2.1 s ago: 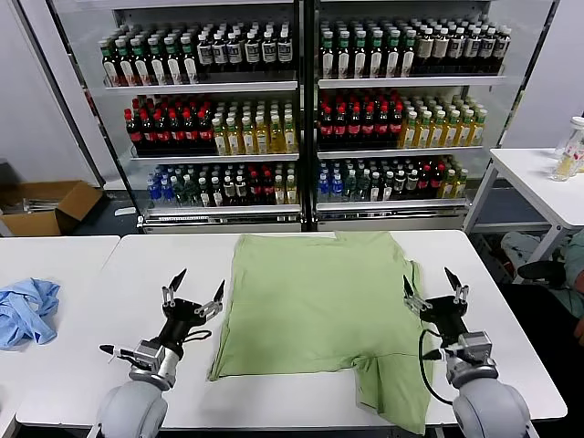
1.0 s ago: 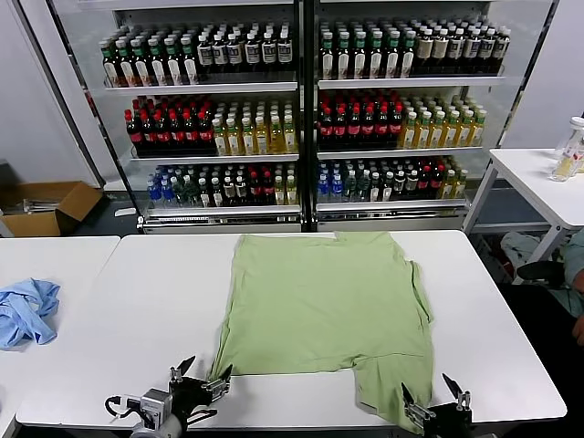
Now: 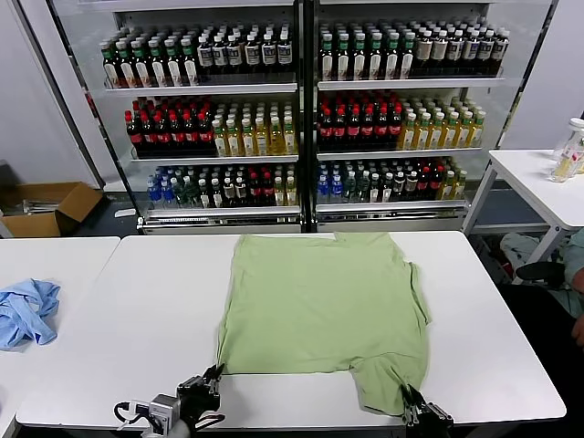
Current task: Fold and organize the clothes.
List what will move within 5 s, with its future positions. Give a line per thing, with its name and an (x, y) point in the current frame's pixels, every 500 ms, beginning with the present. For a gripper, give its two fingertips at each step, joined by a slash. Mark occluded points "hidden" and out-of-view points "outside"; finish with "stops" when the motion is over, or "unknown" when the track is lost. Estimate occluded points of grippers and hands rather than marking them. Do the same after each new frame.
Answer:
light green shirt: (326, 310) (324, 312) (316, 324) (310, 325) (311, 307) (312, 300) (312, 299) (312, 299) (312, 299) (312, 302) (310, 318)
robot's left gripper: (220, 369)/(224, 370) (217, 370)/(219, 371) (196, 381)/(198, 381) (190, 377)/(192, 377) (203, 334)/(205, 334) (213, 310)/(215, 310) (199, 307)/(215, 309) (188, 321)/(220, 326) (191, 331)/(219, 335) (207, 334)/(215, 335) (199, 362)/(201, 362)
robot's right gripper: (406, 399)/(403, 399) (410, 395)/(407, 396) (413, 398)/(410, 399) (410, 364)/(407, 364) (408, 322)/(405, 323) (393, 318)/(390, 318) (408, 319)/(386, 323) (422, 342)/(386, 345) (410, 348)/(390, 350) (404, 351)/(400, 351) (413, 360)/(410, 361)

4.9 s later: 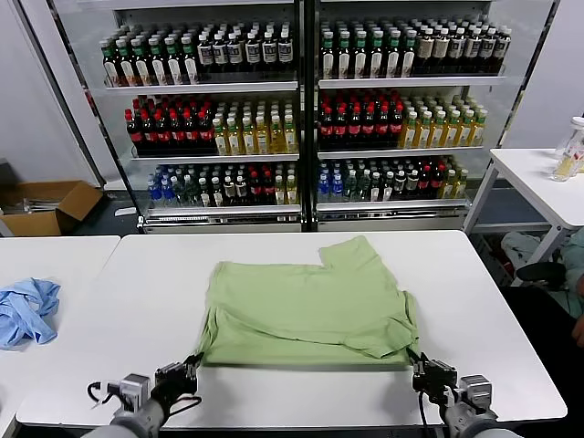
light green shirt: (310, 312) (308, 332) (307, 337) (307, 337) (307, 337) (307, 337) (307, 337) (307, 337) (306, 336) (305, 335) (304, 343)
robot's left gripper: (201, 354)/(203, 354) (190, 387)/(194, 388) (175, 352)/(203, 358) (180, 305)/(214, 313) (186, 281)/(216, 287) (185, 277)/(214, 282) (188, 279)/(214, 283) (201, 284)/(212, 285) (204, 279)/(205, 279) (198, 278)/(199, 278) (199, 301)/(200, 301)
robot's right gripper: (413, 355)/(409, 356) (416, 369)/(404, 372) (438, 329)/(402, 337) (408, 272)/(374, 276) (382, 242)/(352, 244) (376, 245)/(348, 247) (369, 250)/(343, 251) (357, 253)/(348, 254) (355, 243)/(353, 243) (367, 244)/(364, 244) (391, 277)/(389, 278)

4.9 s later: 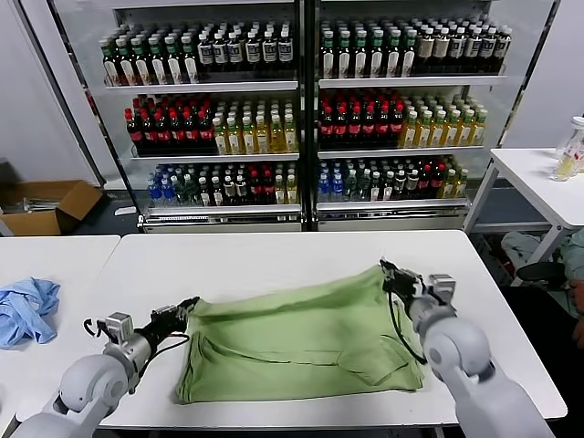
light green shirt: (305, 341) (301, 352) (300, 353) (299, 354) (299, 354) (299, 354) (299, 354) (292, 353) (245, 350) (210, 348) (240, 347)
robot's left gripper: (199, 296)/(200, 297) (200, 318)/(201, 318) (199, 327)/(201, 328) (197, 331)/(199, 332) (183, 326)/(203, 330) (176, 341)/(211, 339) (189, 348)/(210, 345) (200, 345)/(203, 345) (140, 327)/(143, 327) (132, 311)/(134, 311) (233, 319)/(235, 318)
robot's right gripper: (388, 270)/(385, 270) (401, 306)/(398, 306) (406, 333)/(404, 333) (406, 343)/(403, 343) (421, 334)/(399, 336) (432, 334)/(393, 338) (430, 335)/(391, 339) (431, 332)/(391, 337) (432, 324)/(391, 328) (438, 321)/(397, 325) (442, 321)/(401, 326)

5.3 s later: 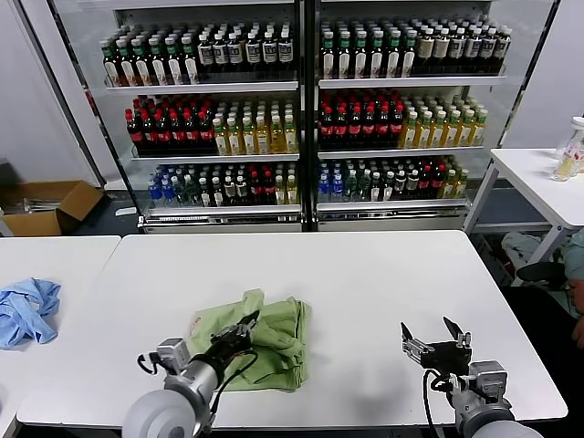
light green shirt: (246, 345) (250, 346) (250, 347) (250, 347) (249, 347) (244, 347) (216, 341) (182, 333) (211, 330) (246, 333) (254, 334)
robot's left gripper: (257, 312)/(259, 312) (283, 307)/(291, 306) (240, 308)/(268, 306) (183, 335)/(218, 331) (190, 339)/(211, 337) (204, 338)/(207, 337) (136, 306)/(139, 305) (132, 286)/(135, 285) (251, 307)/(253, 307) (280, 293)/(288, 292) (231, 283)/(262, 286)
robot's right gripper: (443, 322)/(402, 326) (442, 323)/(401, 327) (436, 319)/(396, 323) (436, 317)/(396, 321) (436, 316)/(395, 321) (434, 315)/(394, 320) (433, 308)/(393, 313) (438, 309)/(397, 314) (437, 314)/(397, 318) (439, 309)/(398, 314) (393, 302)/(356, 307)

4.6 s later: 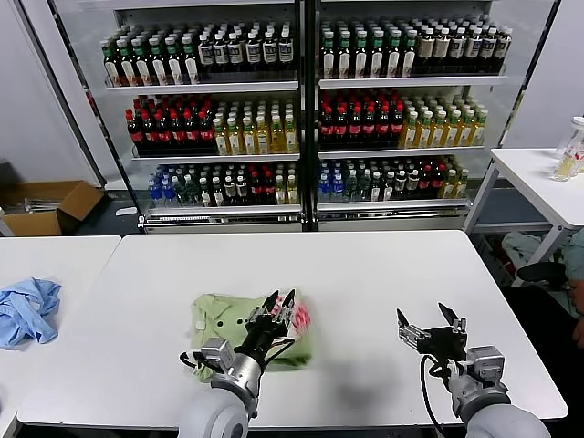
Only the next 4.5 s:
light green shirt: (252, 333) (255, 334) (255, 334) (255, 334) (267, 331) (312, 328) stops
robot's left gripper: (280, 291)/(293, 291) (211, 283)/(247, 287) (165, 288)/(207, 293) (158, 290)/(200, 296) (154, 291)/(197, 297) (167, 285)/(208, 294) (168, 277)/(208, 288) (168, 267)/(208, 277) (168, 264)/(207, 274) (166, 261)/(206, 271)
robot's right gripper: (437, 308)/(397, 312) (373, 303)/(337, 309) (328, 317)/(295, 324) (308, 326)/(292, 329) (315, 318)/(313, 318) (364, 312)/(360, 313) (406, 294)/(380, 300) (439, 264)/(400, 272) (448, 256)/(409, 265) (446, 251)/(407, 262)

